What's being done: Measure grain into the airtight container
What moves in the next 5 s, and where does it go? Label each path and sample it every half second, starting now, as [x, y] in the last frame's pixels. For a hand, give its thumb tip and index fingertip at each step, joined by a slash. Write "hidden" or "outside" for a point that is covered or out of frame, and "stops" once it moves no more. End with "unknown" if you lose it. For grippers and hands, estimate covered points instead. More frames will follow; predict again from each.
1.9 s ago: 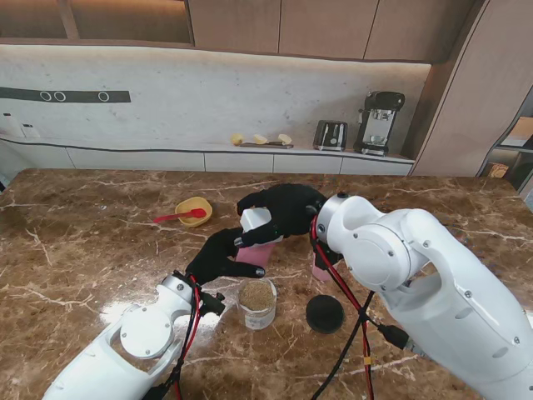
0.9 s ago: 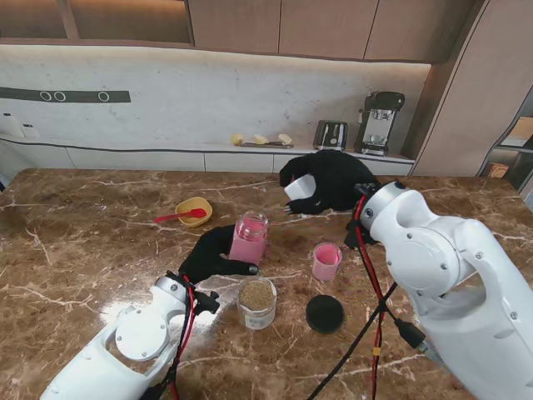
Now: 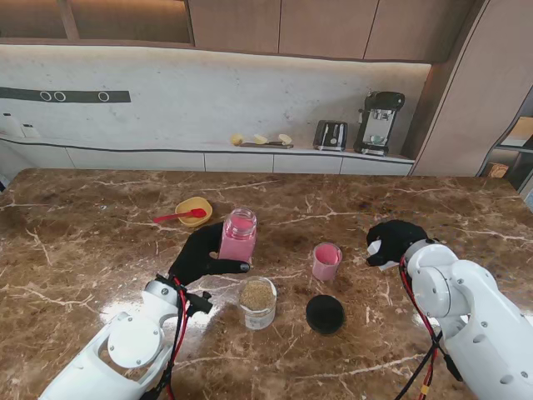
white square lid: [382, 254] [391, 266] [392, 271] [386, 273] [386, 273] [386, 273] [386, 273] hidden hidden hidden [386, 273]
right robot hand: [369, 262]/[369, 243] [379, 272]/[380, 253] [379, 277]/[382, 255] [367, 273]/[371, 241] [358, 271]/[347, 232] [349, 271]/[328, 227] [344, 274]/[323, 234] [343, 283]/[327, 244] [340, 284]/[324, 247] [335, 284]/[318, 249] [331, 284]/[313, 251]

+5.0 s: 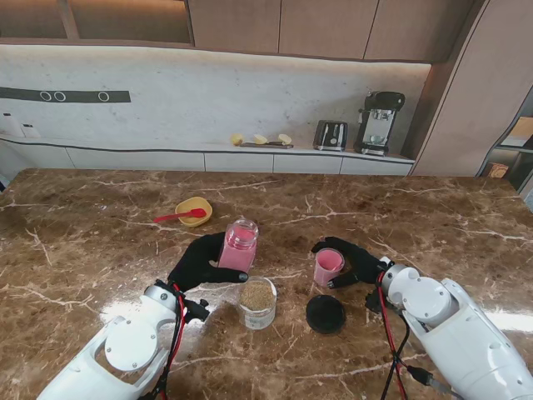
pink square glass jar: [238, 248] [237, 248] [237, 248] [236, 249] [239, 248] [248, 246] [256, 244] stops
pink measuring cup: [328, 267] [327, 268] [327, 268] [327, 268] [327, 251] [323, 227] [319, 204] [306, 211] [296, 215] [289, 217] [287, 216]
left robot hand: [245, 277]/[235, 234] [243, 277]/[234, 234] [243, 278]/[233, 235] [242, 278]/[232, 236] [245, 277]/[236, 234] [253, 275]/[244, 232] [260, 273]/[252, 230] [263, 273]/[254, 230] stops
right robot hand: [331, 284]/[313, 251] [327, 284]/[311, 259] [322, 283]/[311, 261] [316, 281]/[311, 262] [313, 266]/[312, 245] [306, 246]/[310, 218] [300, 227]/[308, 192] [290, 238]/[296, 197] [284, 243]/[286, 198] [282, 244]/[279, 198] [283, 240]/[274, 194]

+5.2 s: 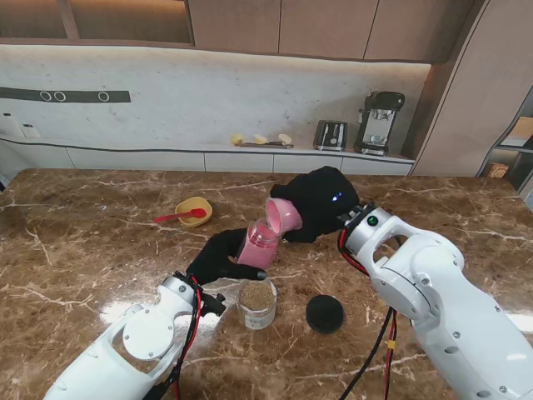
pink measuring cup: [286, 216] [284, 213] [278, 214] [276, 215] [275, 217] [278, 216] [278, 215] [277, 214] stops
right robot hand: [284, 238]/[272, 193] [287, 231]/[269, 188] [286, 232]/[261, 193] [286, 231]/[258, 195] [286, 233]/[256, 197] [289, 230]/[260, 195] [290, 229]/[261, 194] [289, 228]/[259, 194] stops

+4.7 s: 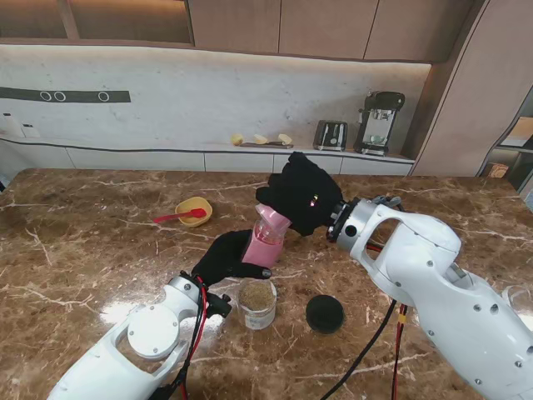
pink square glass jar: [263, 245] [263, 245] [263, 244] [262, 244] [262, 242] [261, 241] [259, 241] [255, 239] [251, 239] [248, 238] [246, 240]
pink measuring cup: [275, 214] [273, 215] [273, 215] [276, 213] [280, 208] [295, 196] [320, 184] [343, 185] [355, 191] [357, 201] [348, 211]
left robot hand: [267, 273]/[260, 232] [267, 273]/[260, 232] [267, 273]/[259, 231] [266, 272]/[259, 230] [266, 270]/[258, 228] [266, 270]/[257, 227] [264, 270]/[256, 227] [261, 269]/[252, 226] [257, 269]/[248, 226] [254, 268]/[245, 226] [252, 270]/[243, 227]
right robot hand: [289, 227]/[257, 195] [288, 227]/[255, 196] [288, 226]/[255, 195] [290, 226]/[257, 193] [289, 224]/[264, 186] [293, 218]/[285, 175] [304, 210]/[315, 165] [323, 207]/[341, 170] [333, 207]/[344, 185] [335, 213]/[341, 198] [327, 219]/[332, 208]

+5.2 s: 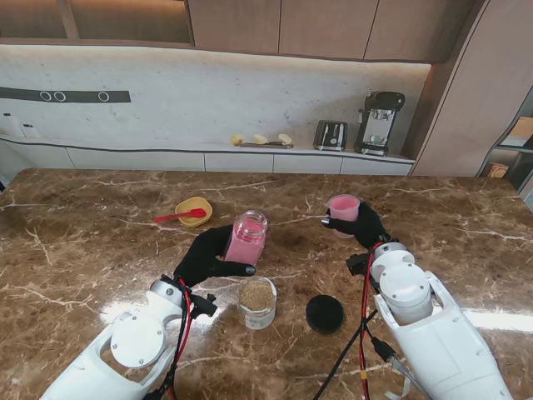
pink measuring cup: [344, 215] [336, 223] [331, 227] [330, 228] [328, 229] [329, 230] [335, 231] [340, 232] stops
right robot hand: [324, 222]/[329, 212] [318, 231]/[322, 219] [315, 235]/[317, 223] [315, 236]/[318, 223] [314, 237]/[319, 222] [315, 238]/[321, 222] [321, 239]/[326, 222] [329, 239]/[332, 220] [336, 235]/[349, 209] [342, 230]/[355, 201] [346, 233]/[356, 199]

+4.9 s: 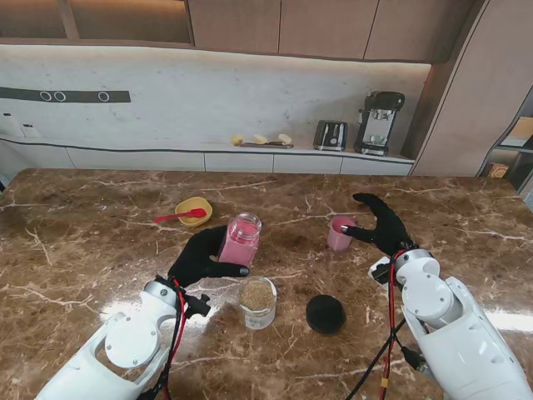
white square lid: [386, 273] [386, 273] [386, 273] [386, 273] [385, 274] [383, 273] [381, 275] [380, 276] [381, 275] [382, 260] [374, 230]
right robot hand: [343, 229]/[355, 197] [360, 253]/[363, 211] [375, 267]/[366, 228] [389, 279]/[368, 246] [400, 288]/[369, 262] [391, 285]/[367, 261] [386, 288]/[369, 262] [383, 289]/[370, 261] [380, 290]/[373, 259] [376, 275]/[377, 241] [366, 246]/[372, 211]

